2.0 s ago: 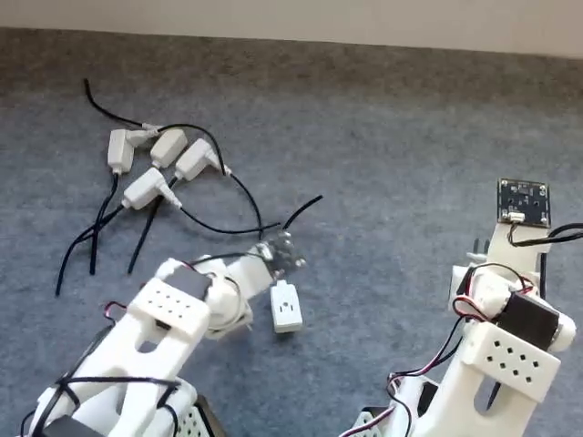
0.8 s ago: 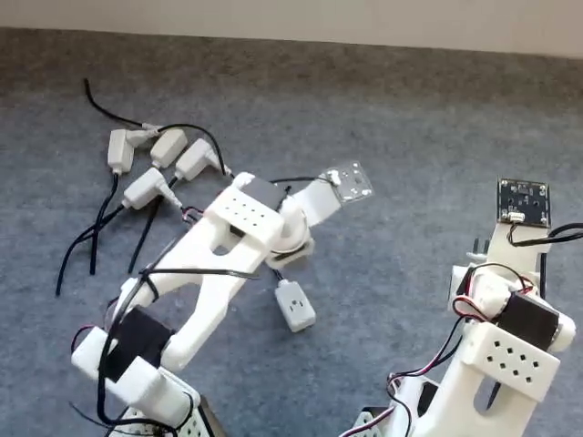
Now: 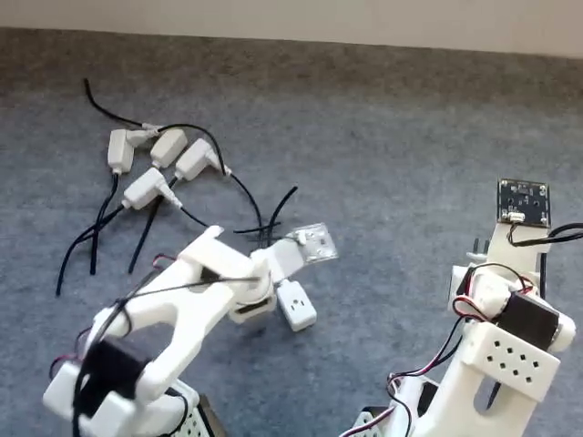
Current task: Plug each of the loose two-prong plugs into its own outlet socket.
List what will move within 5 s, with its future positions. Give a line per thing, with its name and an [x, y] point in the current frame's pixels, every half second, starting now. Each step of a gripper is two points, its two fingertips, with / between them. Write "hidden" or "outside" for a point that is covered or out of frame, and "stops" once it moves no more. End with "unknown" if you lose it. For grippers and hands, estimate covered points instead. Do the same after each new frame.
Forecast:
white outlet socket with black cord: [294, 301] [332, 274] [312, 286] [304, 290] [287, 293] [288, 294] [288, 294] [289, 294] [285, 297] stops
white two-prong plug with black cord: [482, 276] [482, 276] [482, 276] [482, 276] [475, 281] [455, 276] [452, 275] [449, 275] [443, 277] [440, 279] [418, 271]
left gripper: [256, 275]/[264, 289] [300, 245]/[305, 253] [294, 248]/[300, 256] [281, 252]/[288, 259] [251, 254]/[258, 263] [259, 271]/[267, 281] [249, 267]/[257, 277] [239, 263]/[247, 273] [248, 275]/[257, 285] [253, 280]/[261, 290] [233, 275]/[243, 283]
right gripper: [467, 269]/[495, 272] [467, 269]/[495, 272] [467, 269]/[495, 272] [467, 269]/[495, 272] [460, 275]/[487, 278] [441, 270]/[468, 270] [438, 270]/[465, 269] [435, 269]/[462, 269] [428, 272]/[456, 271] [424, 274]/[452, 272] [402, 267]/[429, 263]

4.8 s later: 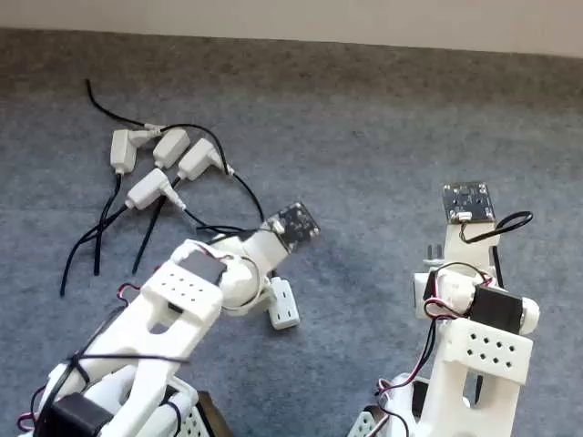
white two-prong plug with black cord: [440, 279] [384, 260] [328, 241] [283, 234] [284, 267] [285, 272] [289, 281] [291, 279] [293, 276] [298, 276] [306, 294]
left gripper: [251, 278]/[259, 288] [208, 270]/[220, 277] [165, 263]/[181, 266] [132, 249]/[160, 250] [151, 220]/[213, 227] [203, 237]/[266, 251] [208, 236]/[270, 253] [207, 233]/[270, 248] [184, 228]/[250, 238] [154, 221]/[223, 224] [133, 214]/[202, 209]
right gripper: [424, 274]/[452, 272] [369, 257]/[394, 250] [313, 240]/[335, 229] [268, 234]/[289, 219] [271, 269]/[288, 253] [272, 274]/[289, 258] [276, 284]/[294, 268] [277, 283]/[295, 267] [281, 281]/[296, 263] [287, 284]/[299, 263] [299, 305]/[303, 282]

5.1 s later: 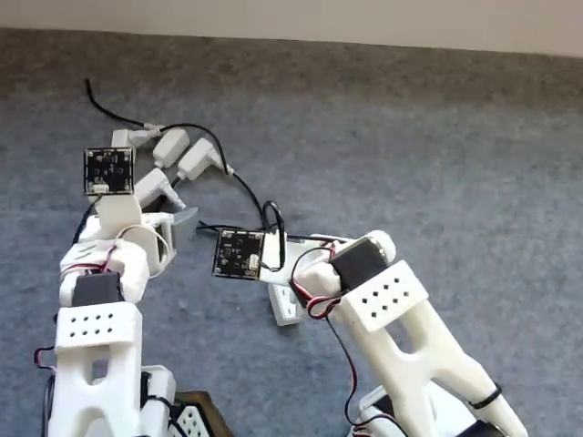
white two-prong plug with black cord: [308, 298] [305, 308] [303, 315] [297, 308] [294, 310] [297, 316] [288, 312] [284, 309] [284, 304] [278, 302] [277, 293]
left gripper: [129, 214]/[199, 208] [129, 214]/[199, 206] [129, 214]/[200, 206] [129, 214]/[200, 206] [125, 210]/[194, 202] [125, 210]/[194, 202] [125, 210]/[194, 202] [99, 204]/[164, 189] [92, 204]/[157, 187] stops
right gripper: [301, 309]/[303, 286] [298, 319]/[301, 297] [297, 326]/[299, 304] [291, 319]/[292, 297] [288, 320]/[289, 299] [291, 326]/[291, 305] [283, 322]/[282, 301] [278, 319]/[277, 298] [277, 315]/[278, 293] [271, 313]/[272, 291] [271, 302]/[274, 280]

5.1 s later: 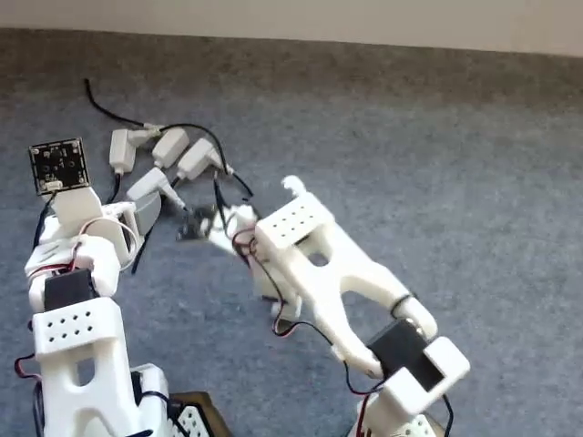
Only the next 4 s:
white outlet socket with black cord: [287, 297] [304, 292] stops
white two-prong plug with black cord: [278, 290] [327, 311] [334, 313] stops
left gripper: [94, 206]/[159, 191] [108, 207]/[177, 197] [133, 223]/[205, 222] [154, 274]/[217, 277] [159, 290]/[219, 295] [165, 305]/[221, 312] [167, 311]/[222, 319] stops
right gripper: [271, 300]/[275, 278] [296, 217]/[316, 195] [398, 216]/[421, 209] [390, 295]/[403, 287] [403, 303]/[415, 299] [415, 312]/[426, 312] [420, 315]/[431, 317] stops

